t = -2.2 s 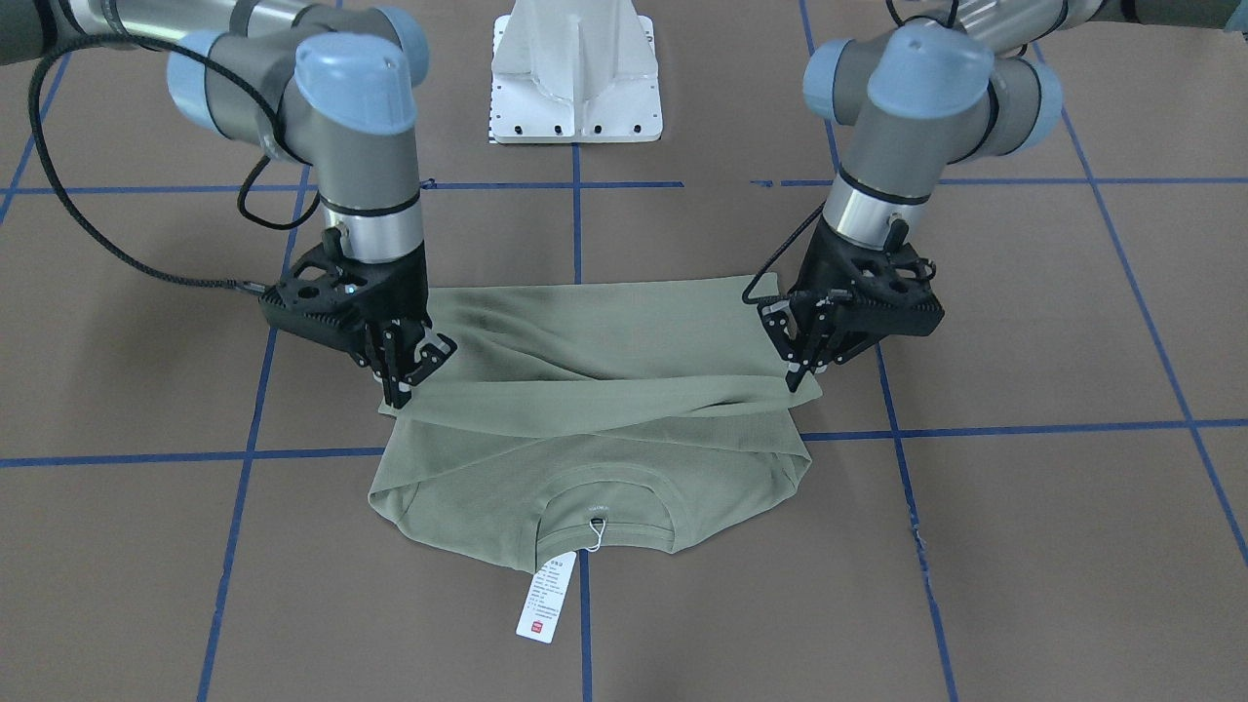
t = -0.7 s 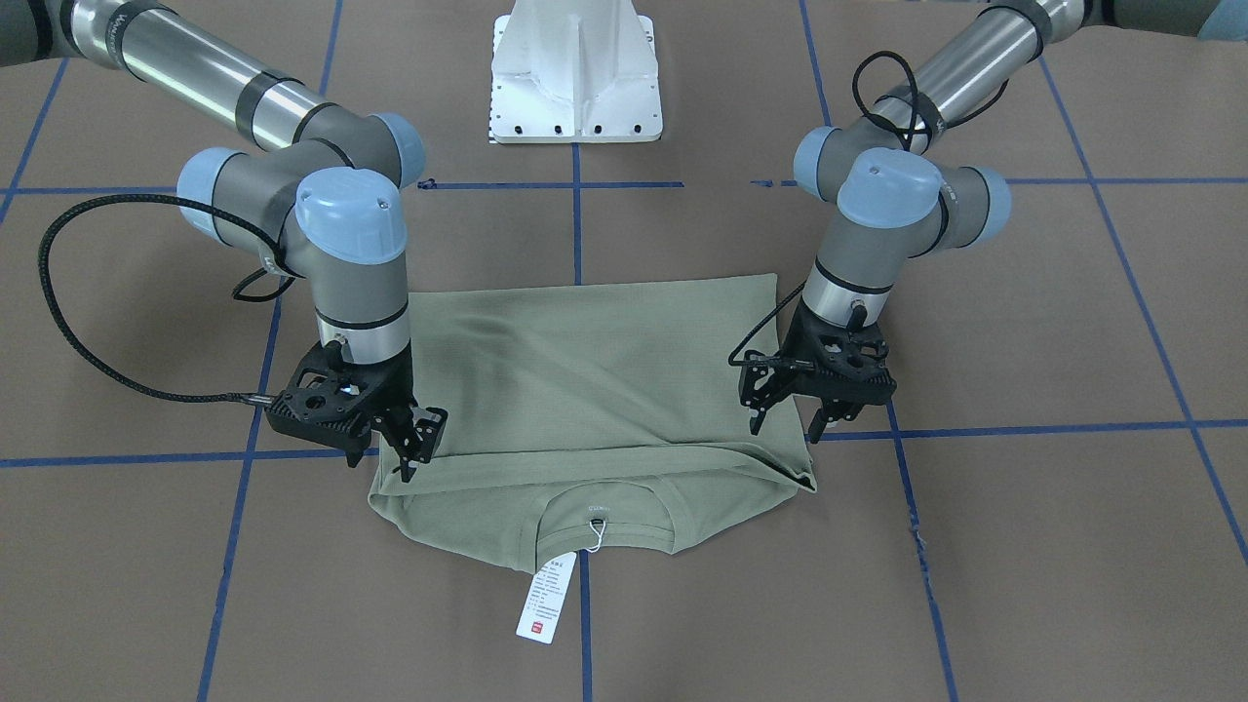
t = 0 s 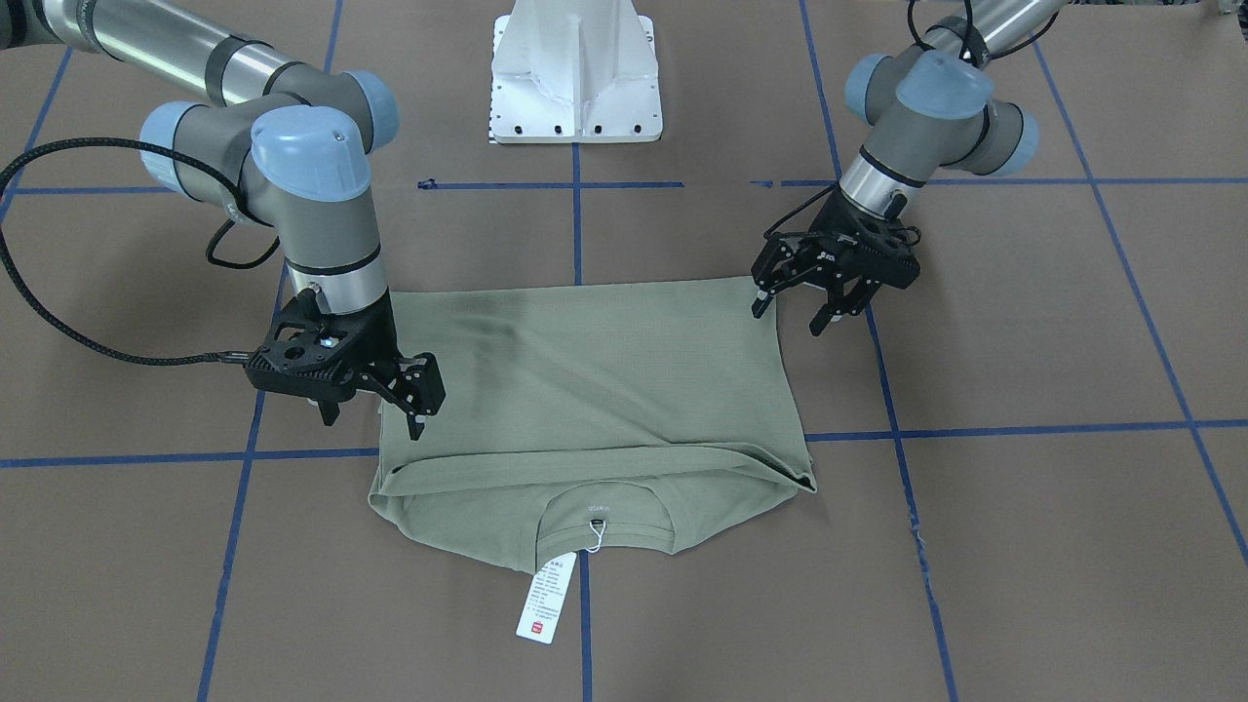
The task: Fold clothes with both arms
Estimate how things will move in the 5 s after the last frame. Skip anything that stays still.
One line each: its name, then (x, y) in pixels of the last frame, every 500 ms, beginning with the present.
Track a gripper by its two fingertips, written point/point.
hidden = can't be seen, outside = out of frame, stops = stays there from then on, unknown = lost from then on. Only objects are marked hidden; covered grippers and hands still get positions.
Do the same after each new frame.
olive green T-shirt with tag: (591, 413) (591, 413) (591, 413) (591, 413) (615, 419) (649, 434) (680, 462) (711, 490) (725, 503) stops
robot's left gripper: (812, 332)/(755, 314) (796, 300)/(752, 287) (777, 293)/(744, 283) (756, 287)/(754, 286) (775, 292)/(772, 291) (885, 388)/(882, 388) (948, 564)/(945, 563) (977, 617)/(961, 615) (982, 558)/(903, 535) (964, 519)/(889, 494) (954, 514)/(881, 489)
robot's right gripper: (415, 435)/(337, 422) (419, 432)/(341, 419) (421, 430)/(344, 418) (424, 429)/(347, 416) (426, 427)/(349, 415) (430, 425)/(353, 413) (437, 421)/(361, 410) (463, 411)/(390, 398) (545, 439)/(486, 417) (564, 421)/(517, 399) (565, 405)/(528, 388)

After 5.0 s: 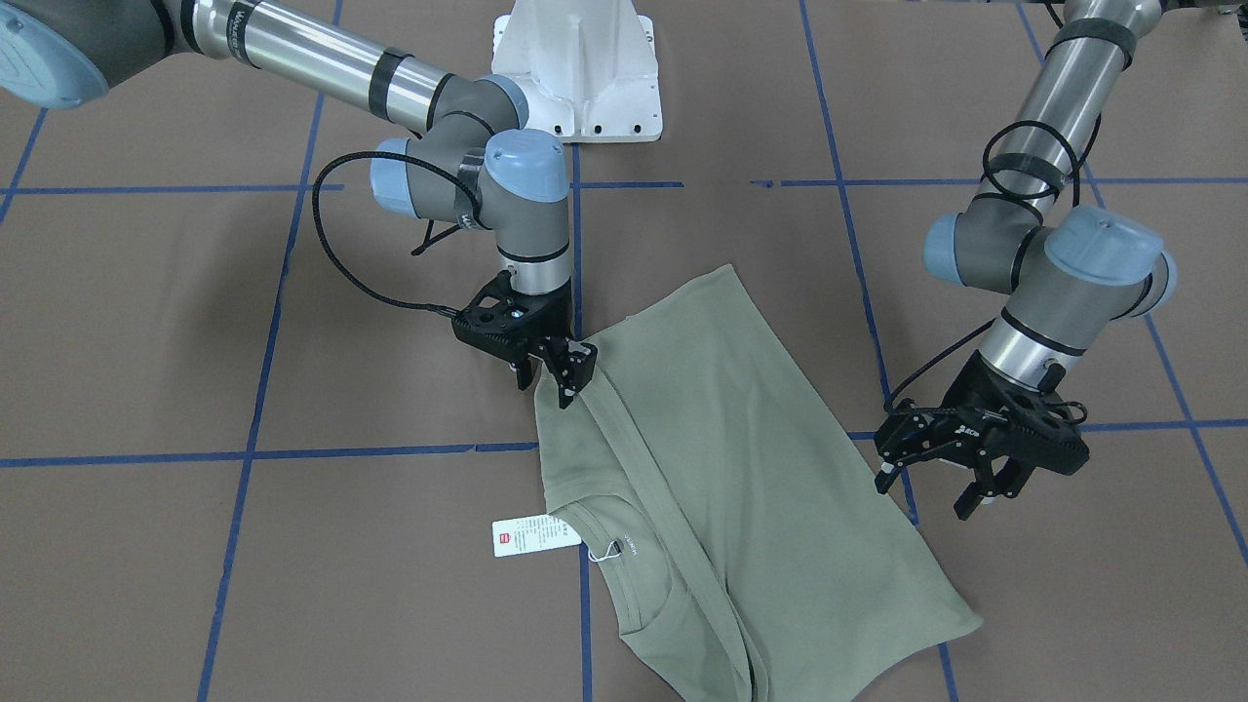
olive green T-shirt with tag: (725, 503) (706, 487) (686, 472) (655, 431) (618, 377) stops
robot's left gripper: (955, 514)/(881, 489) (947, 511)/(874, 487) (936, 506)/(864, 483) (931, 505)/(860, 481) (928, 504)/(857, 480) (925, 502)/(853, 478) (917, 498)/(846, 473) (906, 493)/(836, 468) stops
robot's right gripper: (566, 405)/(527, 387) (549, 398)/(547, 397) (533, 367)/(531, 367) (508, 247)/(506, 246) (503, 194)/(500, 194) (519, 209)/(471, 203) (547, 222)/(480, 221) (561, 215)/(511, 217) (561, 209)/(517, 211) (551, 209)/(524, 211) (534, 211)/(533, 211)

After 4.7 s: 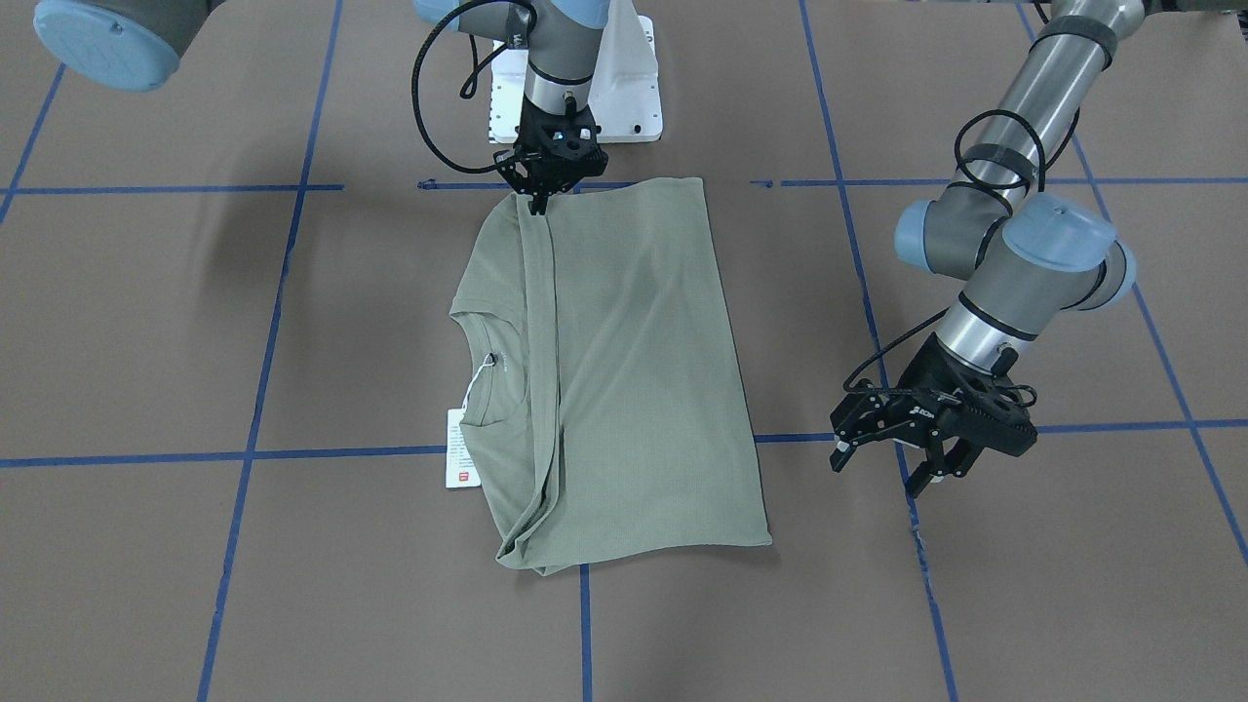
robot's left gripper: (905, 492)/(836, 468) (904, 492)/(835, 467) (900, 489)/(831, 466) (899, 489)/(831, 466) (889, 478)/(821, 455) (844, 358)/(784, 335) (782, 238)/(737, 227) (733, 204)/(697, 200) (712, 199)/(678, 199) (699, 199)/(665, 198) (691, 200)/(663, 200)
robot's right gripper: (540, 211)/(533, 212) (519, 210)/(519, 210) (470, 201)/(469, 201) (485, 201)/(463, 199) (533, 222)/(467, 224) (533, 223)/(474, 223) (516, 237)/(464, 231) stops

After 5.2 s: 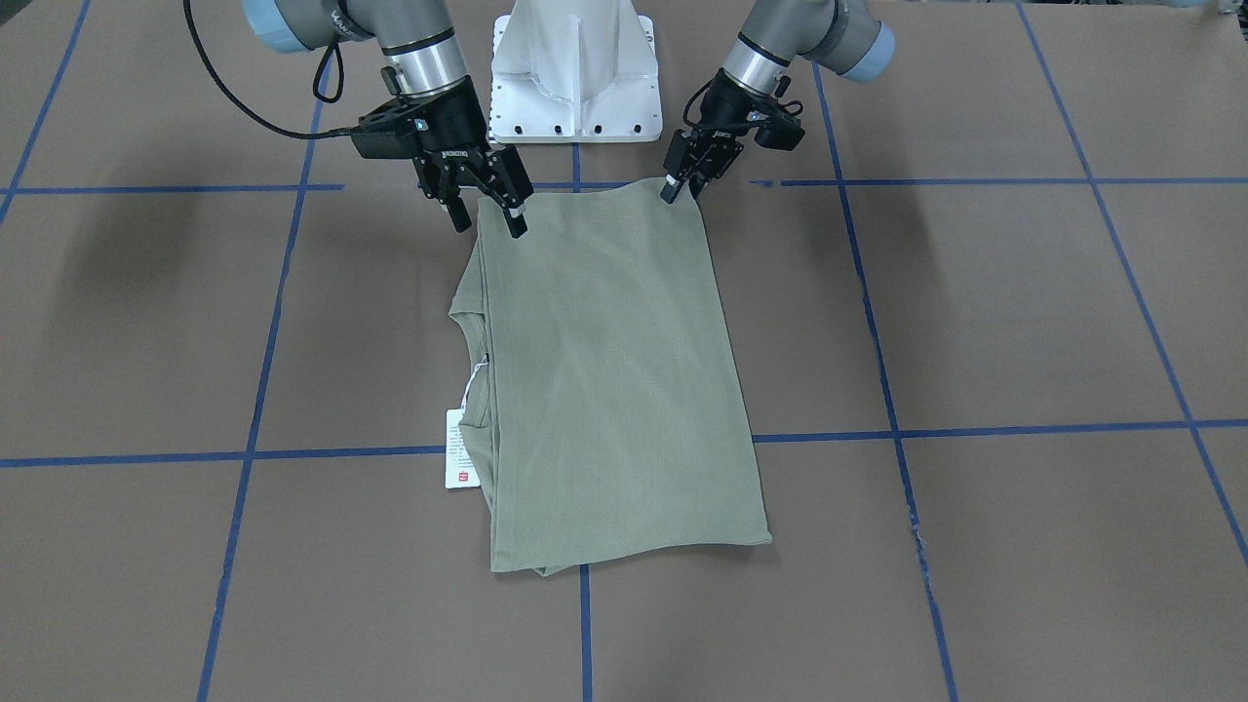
robot's left gripper: (685, 202)/(665, 202) (679, 203)/(669, 203) (674, 203)/(673, 203) (674, 203)/(673, 203) (674, 203)/(673, 203) (675, 203)/(674, 203) (675, 203)/(674, 203) (674, 203)/(673, 203) (674, 203)/(673, 203) (673, 201)/(672, 201) (658, 151)/(656, 151)
robot's right gripper: (519, 237)/(468, 232) (522, 235)/(471, 229) (522, 225)/(478, 213) (520, 221)/(483, 207) (526, 211)/(488, 197) (525, 212)/(489, 198) (519, 213)/(500, 204) (518, 214)/(500, 206) (514, 213)/(507, 210) (511, 212)/(509, 211) (503, 177)/(501, 176)

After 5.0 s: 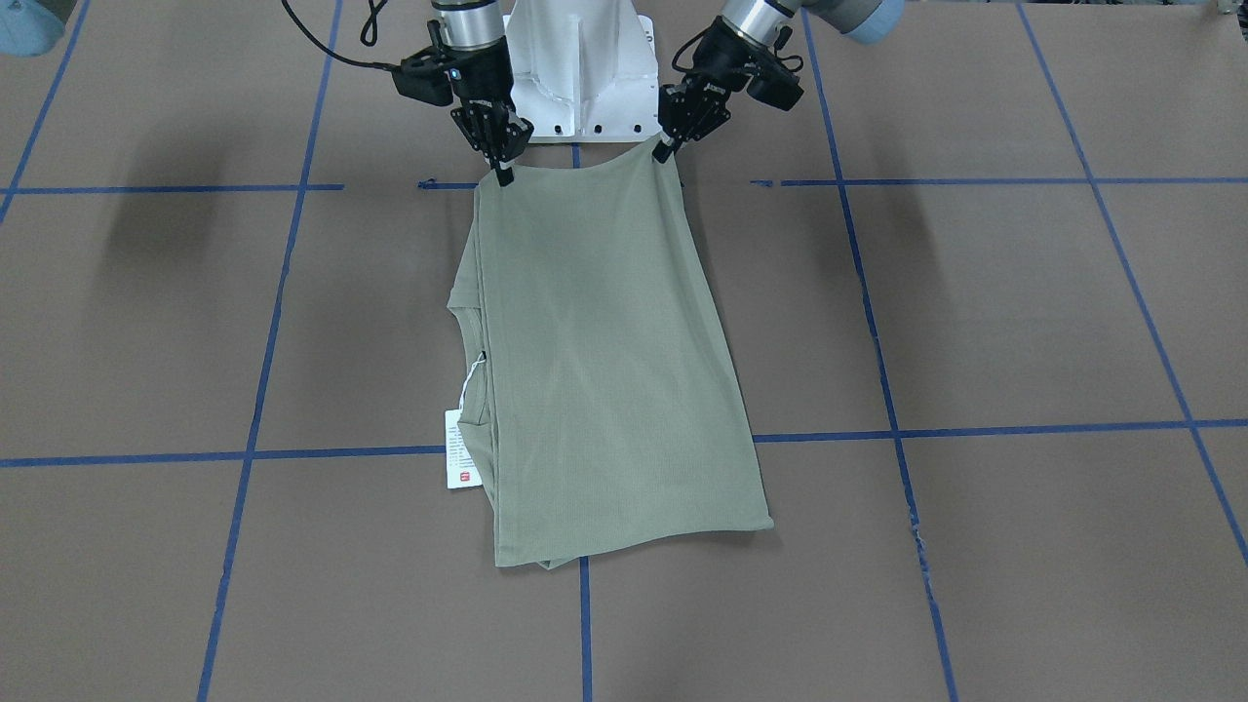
olive green T-shirt with tag: (603, 365) (593, 274) (592, 256) (596, 283) (600, 310) (603, 322) (606, 331) (607, 335) stops
robot's left gripper: (659, 158)/(658, 158) (660, 44)/(658, 44) (662, 90)/(660, 90) (680, 161)/(679, 160) (686, 206)/(684, 206) (698, 274)/(696, 274) (704, 332)/(702, 332) (711, 354)/(709, 354) (720, 362)/(718, 362) (745, 364)/(709, 362) (788, 367)/(716, 353)
robot's right gripper: (505, 182)/(503, 182) (476, 88)/(474, 88) (489, 158)/(486, 158) (501, 229)/(499, 228) (495, 247)/(492, 246) (521, 303)/(518, 302) (535, 348)/(532, 347) (527, 363)/(524, 362) (521, 370)/(518, 368) (535, 381)/(500, 369) (576, 362)/(510, 342)

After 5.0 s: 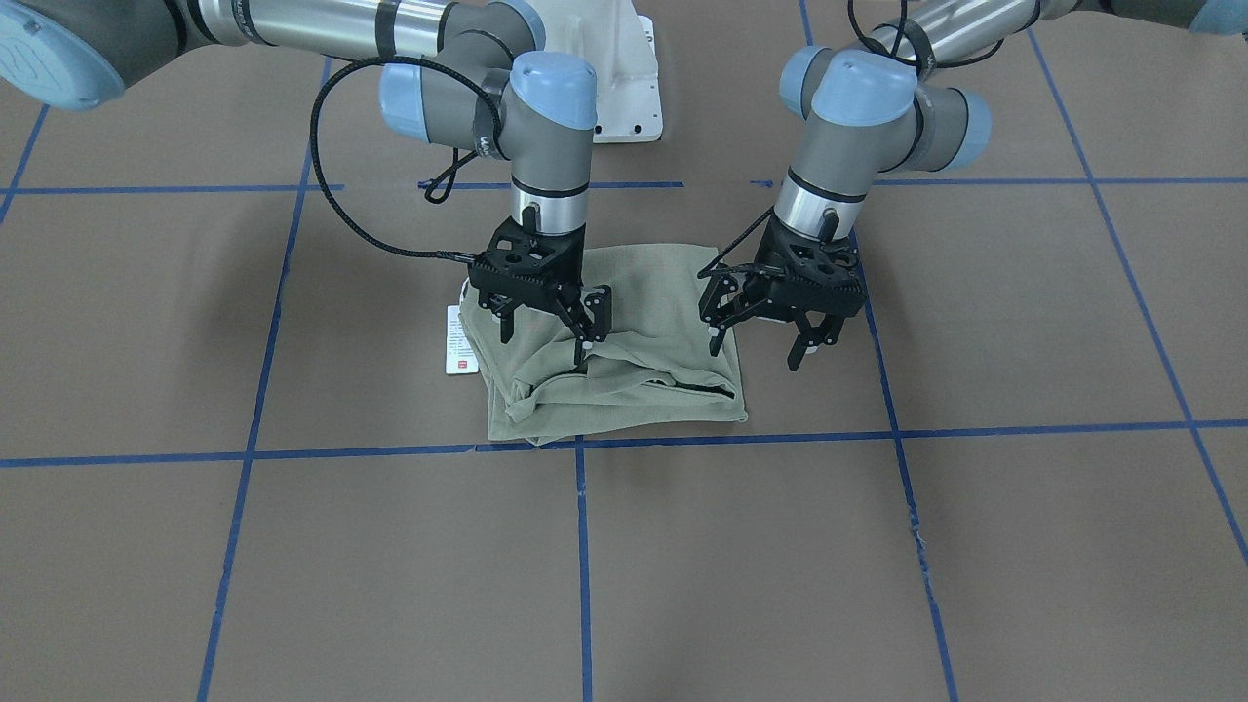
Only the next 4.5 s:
robot's left gripper: (788, 367)/(716, 353) (790, 367)/(718, 353) (791, 366)/(719, 352) (791, 365)/(719, 351) (790, 365)/(719, 351) (789, 366)/(718, 352) (768, 373)/(700, 367) (722, 375)/(672, 378) (705, 378)/(663, 383) (699, 384)/(660, 389)
robot's right gripper: (576, 362)/(510, 342) (557, 367)/(523, 356) (540, 388)/(516, 380) (527, 395)/(526, 395) (488, 433)/(487, 433) (498, 452)/(482, 445) (522, 421)/(449, 408) (488, 399)/(408, 392) stops

